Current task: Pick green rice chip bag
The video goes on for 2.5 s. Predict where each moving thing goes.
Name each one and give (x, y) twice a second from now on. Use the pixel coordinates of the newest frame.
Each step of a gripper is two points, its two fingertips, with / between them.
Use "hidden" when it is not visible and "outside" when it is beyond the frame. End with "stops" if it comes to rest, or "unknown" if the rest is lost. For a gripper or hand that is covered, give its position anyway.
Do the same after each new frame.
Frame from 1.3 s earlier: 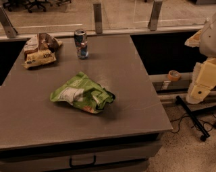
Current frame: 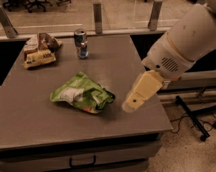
robot gripper: (128, 110)/(125, 105) (100, 113)/(98, 109) (79, 118)/(77, 114) (82, 110)/(82, 105) (87, 102)/(87, 97) (90, 96)/(91, 91)

